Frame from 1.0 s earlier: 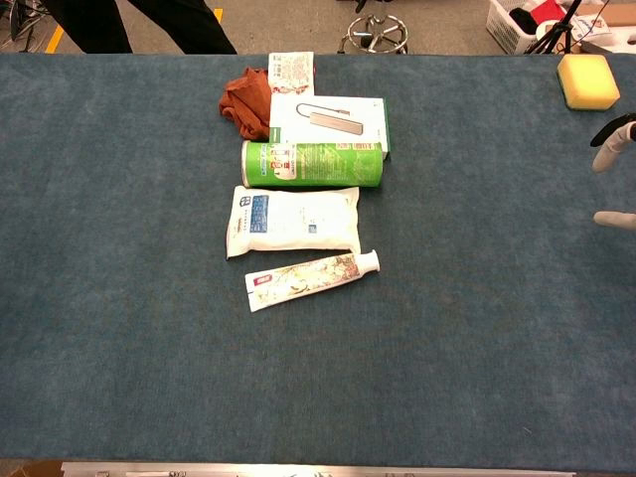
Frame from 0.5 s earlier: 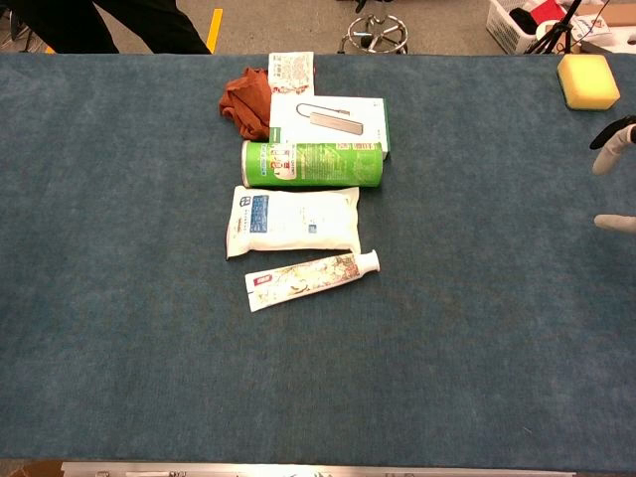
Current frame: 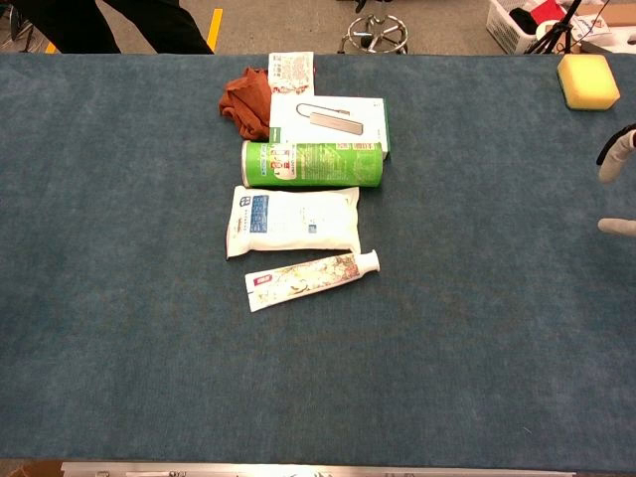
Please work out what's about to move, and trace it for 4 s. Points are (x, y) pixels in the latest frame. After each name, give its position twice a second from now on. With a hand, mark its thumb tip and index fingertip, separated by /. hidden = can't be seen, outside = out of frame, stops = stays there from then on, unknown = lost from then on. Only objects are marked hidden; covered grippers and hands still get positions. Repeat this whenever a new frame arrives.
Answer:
right robot hand: (600, 225)/(604, 180) (600, 231)/(634, 202) (591, 242)/(634, 206) (585, 245)/(634, 211) (571, 265)/(634, 228) (584, 300)/(634, 255) (634, 333)/(634, 280) outside outside

